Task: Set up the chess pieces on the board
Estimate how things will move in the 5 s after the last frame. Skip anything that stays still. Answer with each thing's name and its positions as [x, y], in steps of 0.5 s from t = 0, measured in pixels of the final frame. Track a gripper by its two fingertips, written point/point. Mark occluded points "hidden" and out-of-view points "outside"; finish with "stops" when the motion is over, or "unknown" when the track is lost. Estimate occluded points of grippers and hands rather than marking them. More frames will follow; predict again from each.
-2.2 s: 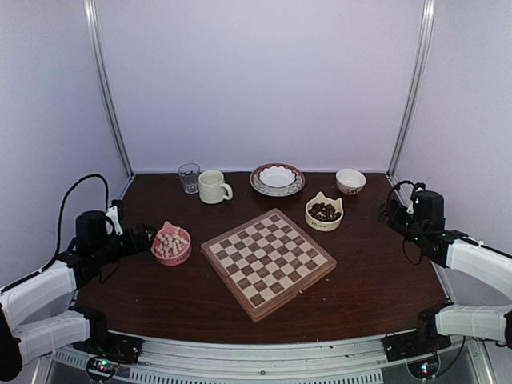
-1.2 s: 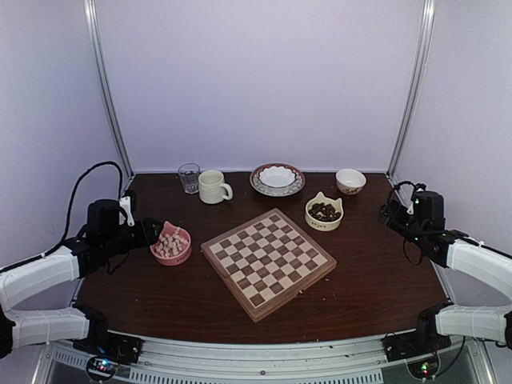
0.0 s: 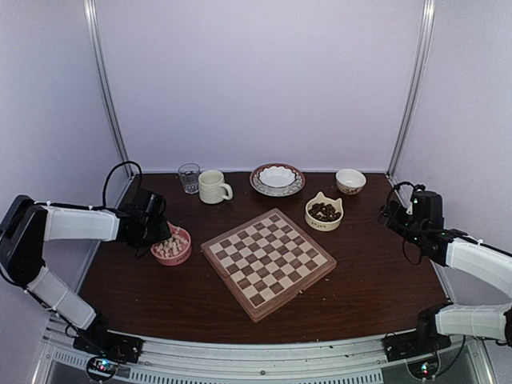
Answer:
robot's left gripper: [154, 235]/[166, 230] [156, 236]/[166, 232] [160, 234]/[165, 233] [157, 225]/[161, 224] [174, 222]/[178, 222] [208, 235]/[212, 236] [212, 236]/[216, 237] [216, 238]/[220, 239] [223, 238]/[228, 239] [226, 235]/[231, 237] [222, 236]/[234, 239]
robot's right gripper: [380, 207]/[403, 222] [380, 207]/[403, 222] [380, 207]/[403, 222] [380, 207]/[403, 222] [372, 207]/[395, 220] [367, 205]/[390, 216] stops

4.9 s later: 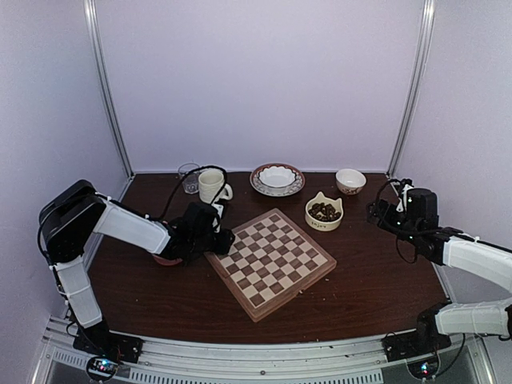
white chess piece: hidden hidden hidden hidden hidden hidden [182, 234] [180, 226] [194, 231] [221, 246] [242, 261]
tall white chess piece: hidden hidden hidden hidden hidden hidden [177, 234] [178, 224] [195, 227] [224, 238] [245, 253]
robot's left gripper: [222, 235]/[234, 238] [204, 215]/[221, 218] [172, 233]/[185, 235] [171, 233]/[182, 237] [170, 231]/[180, 234] [173, 231]/[177, 232] [172, 219]/[176, 220] [172, 215]/[176, 216] [186, 216]/[190, 217] [221, 232]/[224, 234] [244, 250]/[246, 253]
robot's right gripper: [367, 205]/[390, 216] [367, 206]/[390, 217] [367, 205]/[391, 216] [367, 205]/[391, 216] [367, 205]/[391, 216] [367, 205]/[391, 216] [367, 205]/[391, 216] [364, 205]/[387, 214] [323, 213]/[344, 209] [290, 231]/[308, 216] [274, 249]/[288, 227]

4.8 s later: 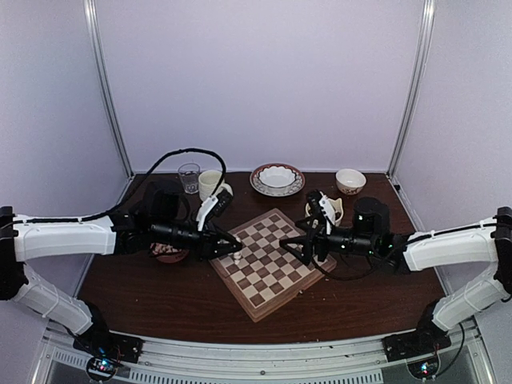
white chess piece: [237, 255] [251, 273] [254, 280] [257, 284] [258, 287] [258, 288] [258, 287] [258, 286] hidden hidden hidden
tall white chess piece: [239, 247] [255, 263] [259, 269] [261, 272] hidden hidden hidden hidden [221, 235] [179, 235] [177, 238]
robot's left gripper: [239, 244]/[241, 247] [256, 259]/[257, 263] [260, 267]/[260, 270] [262, 272]/[262, 275] [264, 273]/[264, 276] [264, 274]/[264, 278] [264, 275]/[263, 278] [263, 270]/[262, 273] [240, 242]/[241, 245] [174, 222]/[178, 223] [163, 233]/[179, 232]
robot's right gripper: [279, 244]/[294, 225] [270, 276]/[281, 244] [266, 291]/[273, 259] [263, 295]/[268, 269] [258, 296]/[261, 276] [259, 292]/[261, 281] [259, 289]/[261, 282] [262, 284]/[264, 277] [272, 269]/[275, 262] [275, 265]/[278, 258] [275, 264]/[278, 258]

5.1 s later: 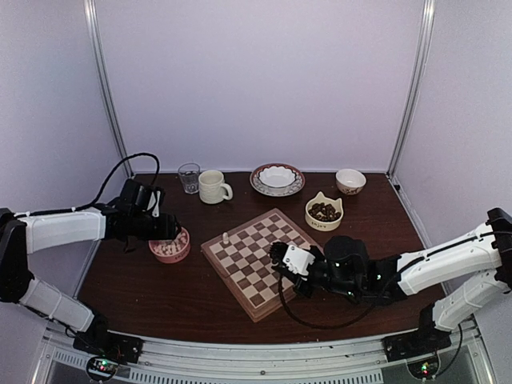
white chess piece: hidden [267, 265] [261, 268] [261, 268] [262, 268] [263, 266] [269, 246] [281, 234] [289, 237] [293, 238] [294, 238]
robot's left gripper: [165, 231]/[181, 230] [233, 247]/[242, 256] [254, 259]/[257, 268] [259, 264]/[261, 272] [262, 267]/[263, 270] [261, 261]/[263, 264] [265, 238]/[267, 239] [275, 225]/[277, 223] [285, 234]/[287, 231] stops
robot's right gripper: [273, 268]/[276, 262] [266, 271]/[268, 267] [258, 278]/[259, 273] [257, 279]/[258, 275] [256, 278]/[257, 273] [258, 281]/[265, 257] [279, 255]/[293, 230] [298, 244]/[312, 219] [287, 255]/[302, 230] [291, 246]/[301, 232] [291, 245]/[298, 236]

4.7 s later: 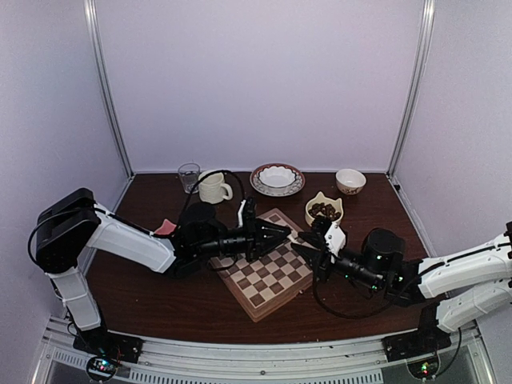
white chess piece: [294, 239] [295, 238] [292, 230] [268, 232] hidden hidden [270, 242] stops
robot's left gripper: [289, 236]/[290, 233] [289, 234]/[290, 231] [275, 231]/[279, 221] [216, 197]/[230, 194] [183, 209]/[203, 216] [175, 208]/[196, 216] [176, 209]/[196, 216] [174, 208]/[198, 217] [168, 212]/[197, 220] [169, 213]/[198, 219] [174, 212]/[202, 219]
robot's right gripper: [292, 245]/[298, 236] [293, 243]/[296, 239] [294, 237]/[297, 234] [269, 230]/[272, 227] [264, 247]/[267, 244] [274, 244]/[277, 242] [270, 246]/[278, 239] [272, 246]/[281, 238] [276, 240]/[296, 222] [274, 218]/[302, 209] [269, 224]/[293, 215]

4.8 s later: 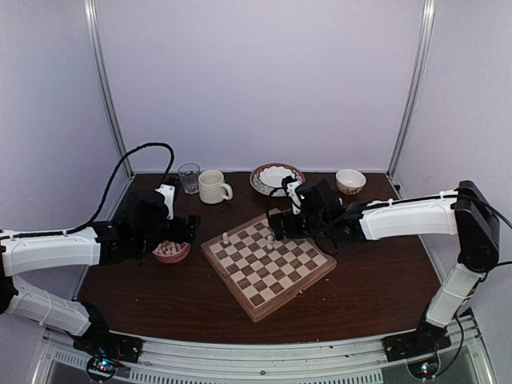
white chess piece: [270, 242] hidden hidden hidden [261, 231] hidden hidden hidden hidden hidden [250, 226]
robot's left gripper: [170, 213]/[200, 219] [180, 214]/[207, 223] [181, 215]/[207, 224] [181, 215]/[207, 224] [178, 212]/[204, 220] [174, 211]/[201, 218] [173, 211]/[200, 218] [174, 212]/[201, 220] [174, 212]/[201, 220] [169, 218]/[195, 223] [157, 226]/[173, 226]
robot's right gripper: [270, 222]/[299, 213] [268, 231]/[283, 223] [266, 241]/[276, 235] [267, 240]/[271, 238] [256, 222]/[260, 220] [248, 224]/[252, 222] [249, 226]/[252, 224] [248, 225]/[251, 223] [246, 226]/[253, 221] [244, 224]/[257, 215] [260, 218]/[275, 208]

